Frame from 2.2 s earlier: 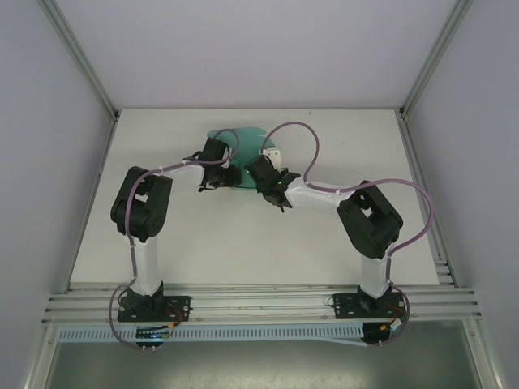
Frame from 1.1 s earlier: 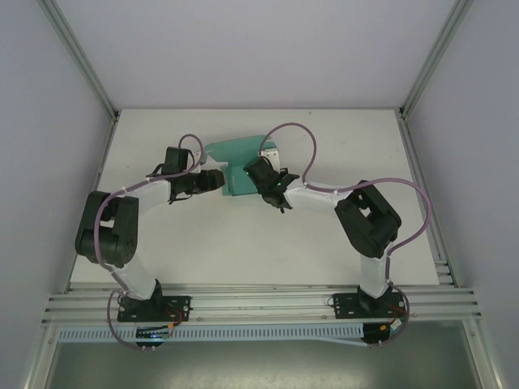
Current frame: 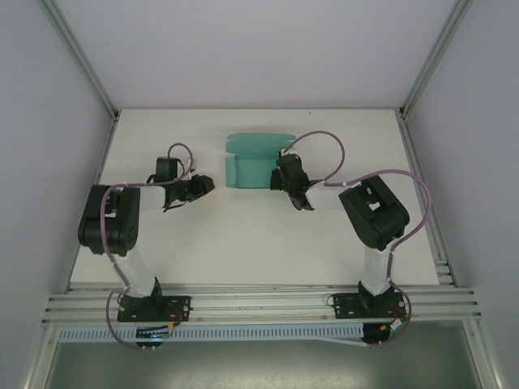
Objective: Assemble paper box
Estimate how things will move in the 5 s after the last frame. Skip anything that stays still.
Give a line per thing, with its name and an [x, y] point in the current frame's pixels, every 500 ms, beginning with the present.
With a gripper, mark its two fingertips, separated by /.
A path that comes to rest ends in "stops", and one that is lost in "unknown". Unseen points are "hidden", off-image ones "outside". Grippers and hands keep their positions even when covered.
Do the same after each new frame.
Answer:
robot's left gripper: [211, 186]/[215, 183] [223, 174]/[226, 172] [231, 173]/[234, 171] [232, 172]/[236, 170] [233, 174]/[236, 171] [235, 167]/[236, 167] [235, 166]/[235, 166] [229, 167]/[237, 166] [232, 166]/[239, 165] [234, 168]/[241, 168] [234, 171]/[238, 171]

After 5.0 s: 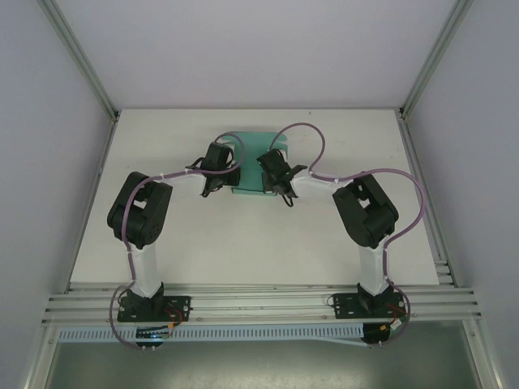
teal paper box: [255, 163] [253, 162] [251, 160] [247, 158] [251, 159] [255, 159] [254, 159] [250, 157] [247, 156] [246, 155] [244, 153]
robot's left gripper: [234, 171]/[238, 171] [234, 175]/[235, 176] [229, 175]/[230, 176] [220, 173]/[221, 173] [228, 180]/[235, 182] [228, 173]/[244, 175] [224, 176]/[237, 176] [233, 177]/[239, 177] [235, 176]/[236, 176] [235, 168]/[236, 168] [247, 153]/[248, 153]
robot's right gripper: [272, 178]/[272, 178] [271, 179]/[271, 179] [269, 178]/[269, 178] [267, 175]/[267, 175] [273, 177]/[273, 177] [277, 171]/[277, 171] [275, 170]/[275, 170] [275, 169]/[275, 169] [267, 170]/[274, 168] [289, 145]/[320, 145] [280, 158]/[302, 158]

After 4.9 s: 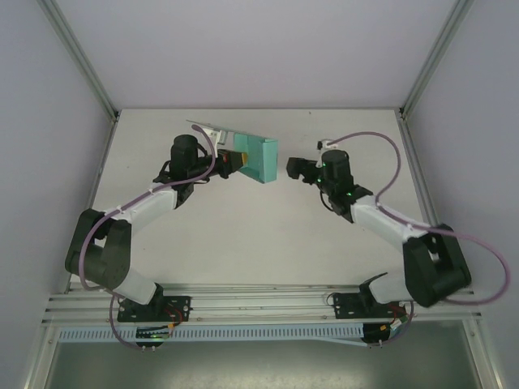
teal paper box: [243, 153] [245, 155] [242, 151] [244, 155] [247, 155] [256, 155] [255, 156] [253, 155] [250, 154] [249, 152] [249, 149]
robot's left gripper: [245, 153]/[246, 153] [250, 156]/[251, 156] [236, 158]/[236, 158] [230, 169]/[231, 169] [227, 167]/[227, 168] [230, 165]/[231, 165] [233, 168]/[239, 168] [235, 170]/[239, 170] [237, 171]/[242, 170] [235, 167]/[240, 167] [234, 163]/[239, 162]
robot's right gripper: [291, 158]/[316, 160] [264, 143]/[283, 140] [286, 152]/[310, 154] [268, 165]/[284, 163] [268, 166]/[274, 166] [273, 170]/[274, 170] [278, 172]/[279, 172] [277, 173]/[278, 173] [277, 171]/[278, 171] stops

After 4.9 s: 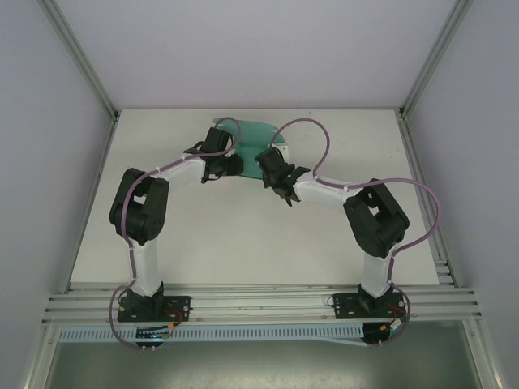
teal paper box: [249, 149] [251, 148] [251, 146] [248, 147] [245, 147] [244, 143] stops
robot's left gripper: [233, 164]/[239, 164] [234, 162]/[241, 161] [232, 160]/[239, 159] [236, 154]/[240, 154] [236, 156]/[237, 156] [230, 152]/[231, 151] [226, 157]/[232, 157] [226, 155]/[238, 154] [230, 152]/[230, 152] [228, 152]/[229, 152] [223, 158]/[224, 158]
robot's right gripper: [275, 169]/[276, 169] [275, 168]/[276, 168] [274, 168]/[275, 168] [272, 165]/[274, 165] [271, 165]/[272, 165] [268, 163]/[270, 162] [267, 167]/[268, 167] [269, 166]/[270, 166] [268, 165]/[269, 165] [268, 165]/[269, 165] [263, 167]/[265, 167]

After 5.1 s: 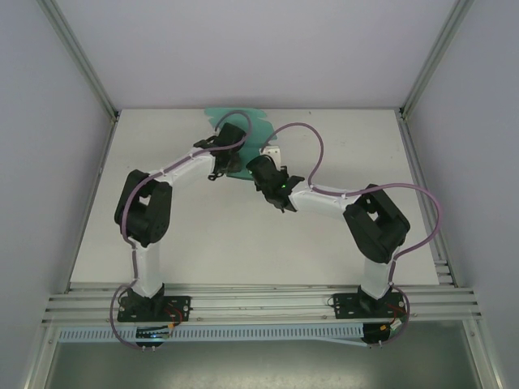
teal paper box: [242, 144] [243, 146] [244, 147] [245, 149] [246, 148] [246, 150] [246, 151] [246, 152] [249, 152] [254, 149] [254, 140]
robot's left gripper: [222, 161]/[231, 161] [225, 155]/[247, 153] [213, 155]/[232, 153] [224, 157]/[228, 156] [226, 159]/[232, 159] [229, 161]/[230, 161] [224, 163]/[224, 164] [222, 164]/[223, 164] [223, 161]/[224, 161] [216, 154]/[243, 154] [210, 161]/[224, 152]
robot's right gripper: [267, 168]/[268, 168] [268, 169]/[269, 169] [266, 171]/[267, 171] [266, 175]/[267, 175] [267, 174]/[268, 174] [266, 174]/[269, 174] [263, 163]/[279, 162] [262, 171]/[271, 171] [265, 169]/[265, 169] [271, 172]/[271, 172] [255, 144]/[256, 144]

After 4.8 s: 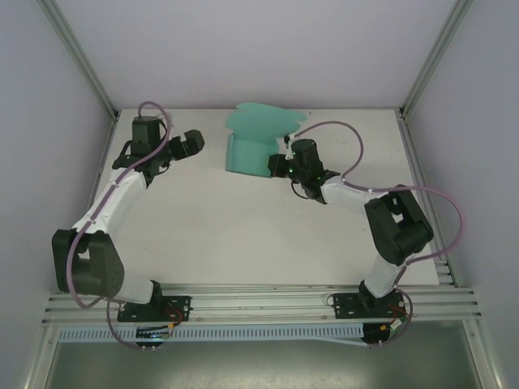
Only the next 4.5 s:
teal paper box: [259, 142] [245, 137] [251, 136] [252, 135] [256, 142] [259, 149] [259, 156] [264, 161] [265, 166] [265, 166]
robot's left gripper: [176, 146]/[200, 137] [227, 157]/[237, 152] [235, 147]/[243, 146] [235, 140]/[243, 140] [238, 143]/[248, 144] [218, 152]/[232, 147] [206, 161]/[224, 156] [200, 168]/[220, 162] [199, 168]/[220, 163] [204, 156]/[224, 154]
robot's right gripper: [268, 157]/[269, 157] [250, 146]/[251, 146] [245, 143]/[246, 143] [245, 136]/[246, 136] [249, 140]/[250, 139] [264, 155]/[265, 154] [270, 171]/[270, 171] [281, 178]/[282, 178] [275, 183]/[288, 181] [275, 166]/[292, 163]

